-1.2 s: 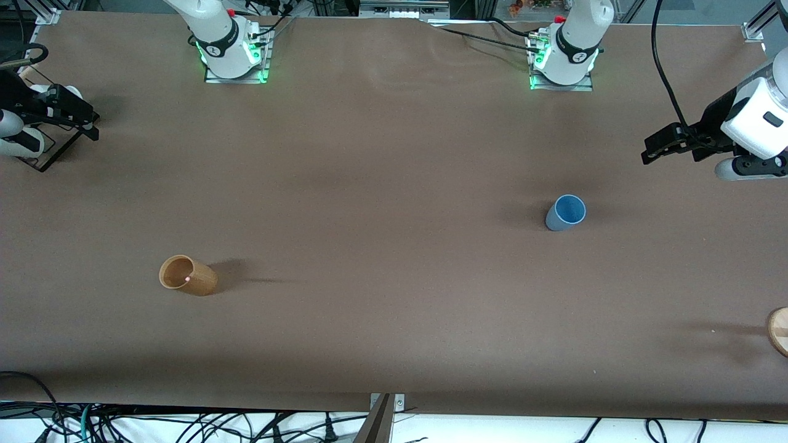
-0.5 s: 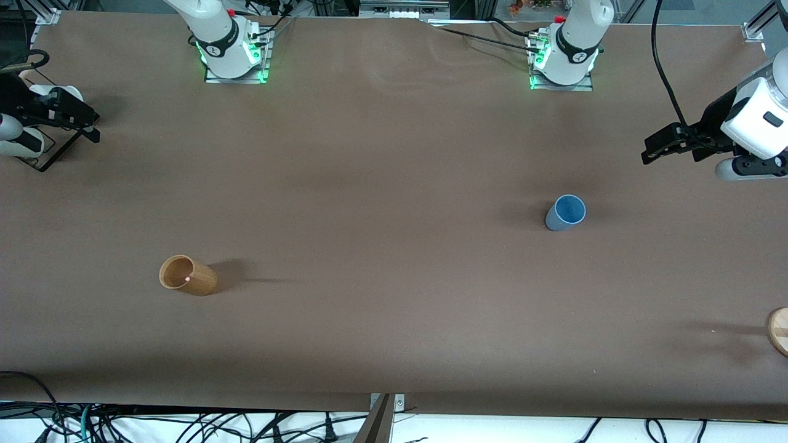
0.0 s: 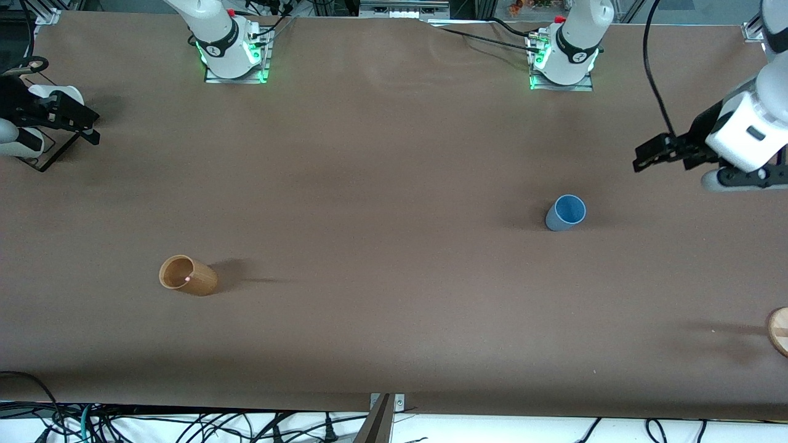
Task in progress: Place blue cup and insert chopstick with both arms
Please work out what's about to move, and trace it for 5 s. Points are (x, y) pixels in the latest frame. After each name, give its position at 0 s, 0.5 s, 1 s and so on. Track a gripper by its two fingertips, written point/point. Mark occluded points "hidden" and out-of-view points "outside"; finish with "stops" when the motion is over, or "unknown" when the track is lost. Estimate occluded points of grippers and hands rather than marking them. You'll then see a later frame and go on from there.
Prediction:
blue cup: (565, 213) (565, 213) (565, 213) (565, 213) (565, 213) (565, 213) (564, 214) (550, 218) (447, 220) hidden hidden
robot's left gripper: (636, 166)/(682, 165) (598, 211)/(642, 211) (570, 235)/(607, 236) (579, 220)/(614, 223) (575, 211)/(609, 215) (572, 212)/(604, 216) (574, 216)/(583, 216) (566, 220)/(569, 220) (464, 223)/(466, 223) (396, 211)/(399, 211) (395, 214)/(398, 214)
robot's right gripper: (42, 146)/(95, 141) (38, 146)/(91, 141) (31, 141)/(84, 138) (39, 138)/(91, 133) (60, 165)/(110, 157) (119, 242)/(162, 229) (151, 272)/(189, 254) (163, 285)/(197, 266) (179, 283)/(194, 274) (180, 282)/(183, 280) (147, 258)/(151, 256)

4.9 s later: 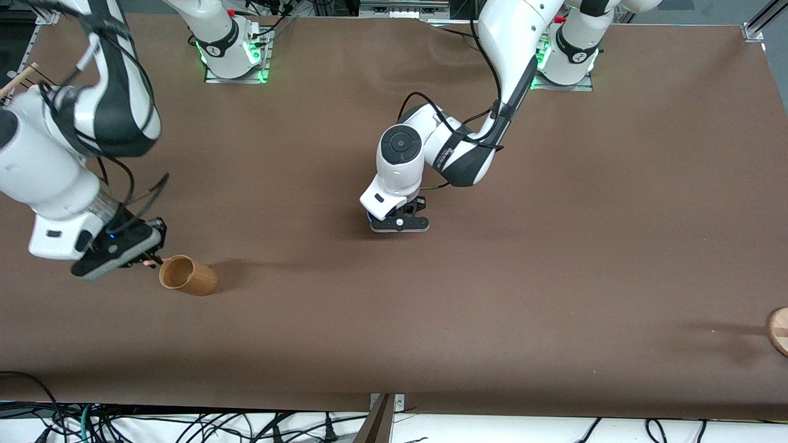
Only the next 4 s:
pink chopstick: (150, 262) (174, 246) (197, 230) (251, 213) (345, 196) (380, 206) (388, 220) stops
robot's left gripper: (395, 214)/(397, 214) (387, 216)/(405, 216) (443, 222)/(484, 224) (596, 233)/(643, 232) (670, 207)/(719, 213) (646, 186)/(696, 195) (642, 167)/(692, 172) (626, 164)/(675, 170) (629, 165)/(677, 171)
robot's right gripper: (153, 264)/(157, 262) (137, 235)/(141, 232) (164, 232)/(167, 229) (251, 212)/(254, 210) (351, 196)/(355, 195) (382, 207)/(385, 206) (386, 216)/(390, 215) (358, 210)/(389, 204) (230, 203)/(276, 197)

